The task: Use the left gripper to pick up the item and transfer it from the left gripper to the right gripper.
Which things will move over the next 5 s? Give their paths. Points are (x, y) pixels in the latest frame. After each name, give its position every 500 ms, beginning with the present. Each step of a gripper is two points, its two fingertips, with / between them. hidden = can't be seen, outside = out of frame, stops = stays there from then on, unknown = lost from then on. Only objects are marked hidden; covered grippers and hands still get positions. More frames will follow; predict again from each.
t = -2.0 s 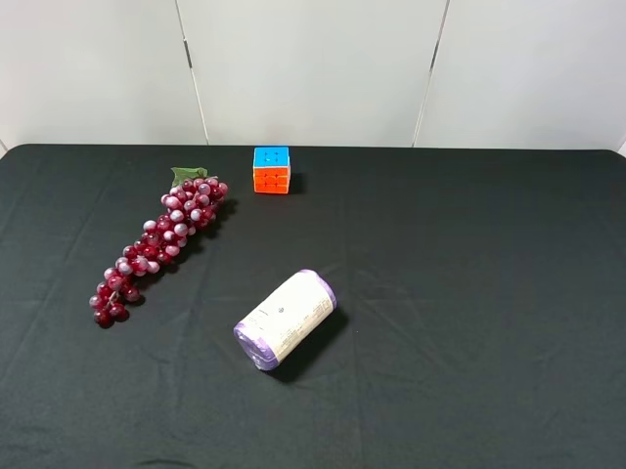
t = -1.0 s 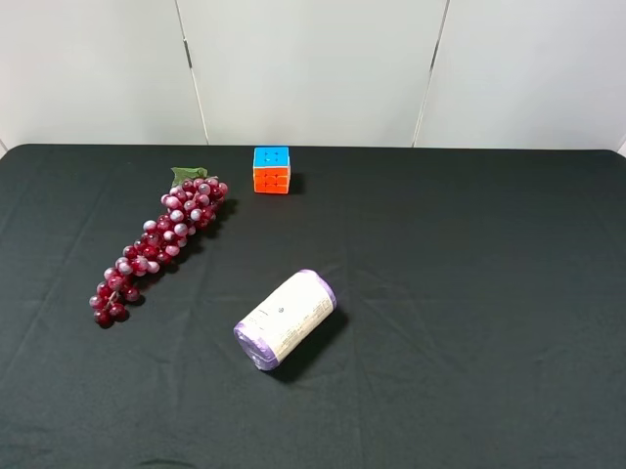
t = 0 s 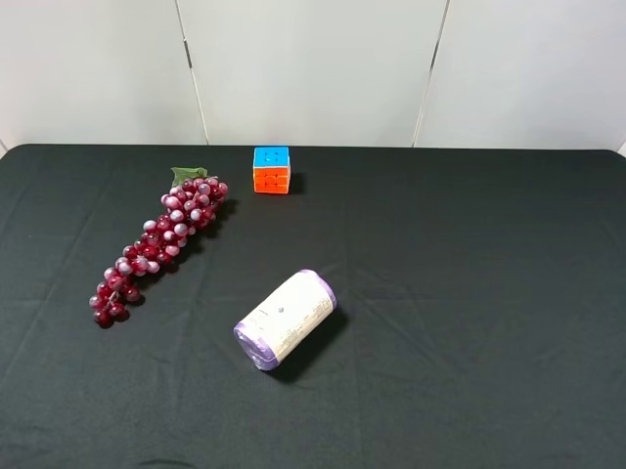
bunch of red grapes: (161, 241) (161, 241) (161, 241) (161, 241) (161, 241) (161, 241) (161, 241) (163, 241) (162, 238) (154, 227) (116, 219)
left gripper: outside outside (34, 288)/(0, 280) (78, 293)/(0, 284) (120, 300)/(39, 289) (152, 307)/(77, 298) (152, 305)/(90, 298) (134, 300)/(107, 294) (127, 291)/(108, 285) (117, 258)/(98, 252) (84, 192)/(67, 186)

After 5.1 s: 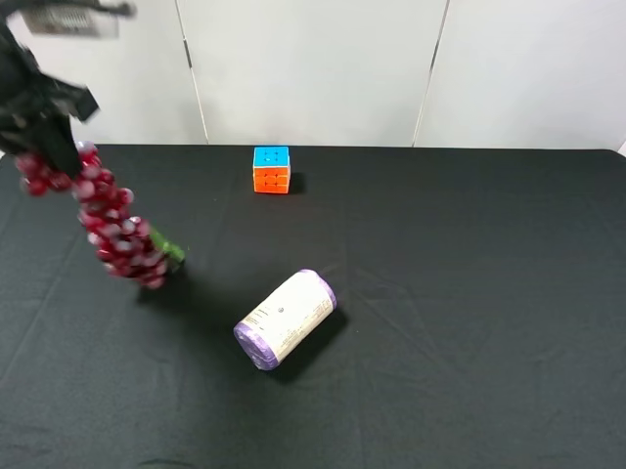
bunch of red grapes: (106, 217) (104, 143) (125, 153) (126, 158) (196, 174) (225, 169) (243, 160) (266, 156) (296, 158) (307, 141) (317, 136)
left gripper: (75, 175)/(59, 168) (64, 98)/(47, 91) (86, 93)/(70, 87) (117, 93)/(101, 87) (173, 113)/(156, 106) (198, 111)/(182, 103) (215, 105)/(200, 96) (245, 100)/(230, 91) (295, 95)/(281, 86) (311, 81)/(297, 72) (315, 79)/(300, 70)
right gripper: outside outside outside outside outside outside outside (397, 214)/(465, 161) (329, 213)/(399, 157) (295, 172)/(366, 123) (291, 168)/(361, 123)

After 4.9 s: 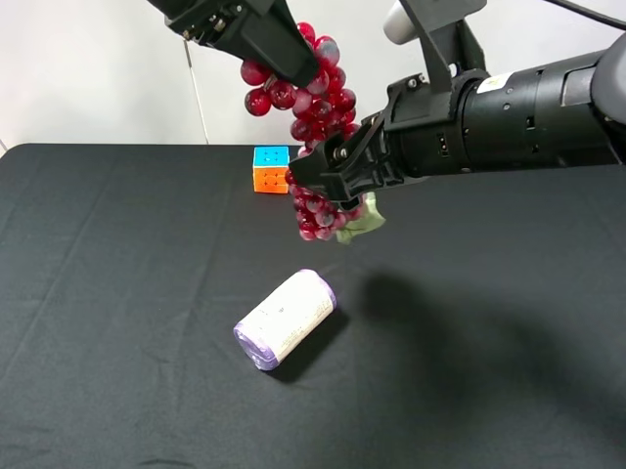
bunch of red grapes: (316, 136) (324, 137) (348, 134) (358, 136) (354, 154) (352, 161) (352, 159) (351, 160) (351, 161) (351, 163) (350, 170)
left gripper: (312, 80)/(297, 71) (326, 72)/(310, 64) (343, 60)/(325, 55) (345, 60)/(319, 56) (351, 65)/(283, 67) (348, 73)/(265, 75) (248, 46)/(153, 30) (126, 78)/(17, 67) (51, 192)/(0, 183) (4, 234)/(0, 227) outside
right gripper: (291, 170)/(360, 125) (292, 162)/(362, 117) (296, 160)/(360, 119) (319, 148)/(351, 127) (333, 142)/(352, 127) (338, 140)/(352, 127) (339, 139)/(353, 126) (339, 140)/(353, 128) (339, 142)/(353, 129) (339, 144)/(353, 131) (338, 149)/(351, 136)

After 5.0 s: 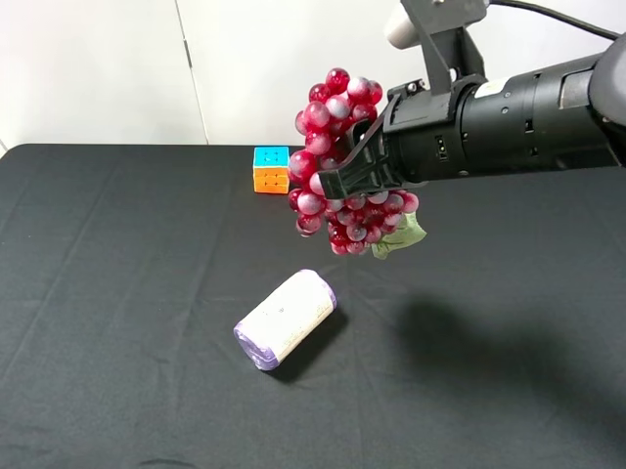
bunch of red grapes: (350, 170) (349, 171) (349, 171) (349, 173) (351, 179) (375, 178) (449, 182) (470, 212) (461, 241) (457, 253) (457, 253)
right gripper: (337, 149)/(351, 137) (337, 150)/(351, 138) (337, 150)/(351, 138) (337, 152)/(351, 139) (337, 159)/(351, 146) (361, 161)/(376, 149) (429, 174)/(444, 165) (448, 210)/(465, 204) (442, 244)/(459, 234) (443, 245)/(473, 233) (449, 224)/(499, 212)

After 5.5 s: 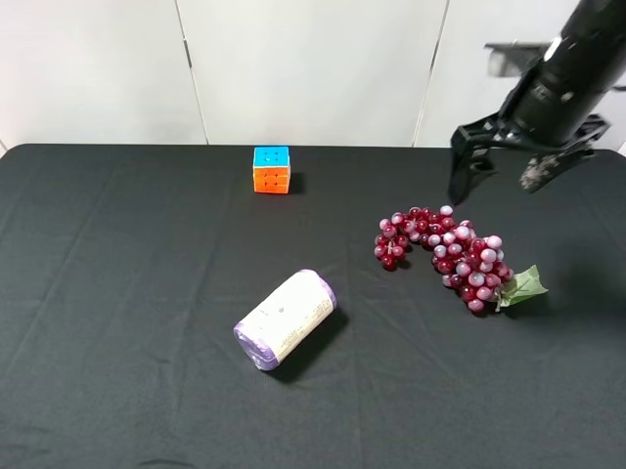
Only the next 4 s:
right gripper: (455, 203)/(526, 190) (504, 185)/(593, 175) (574, 278)/(624, 272) outside outside outside outside outside outside

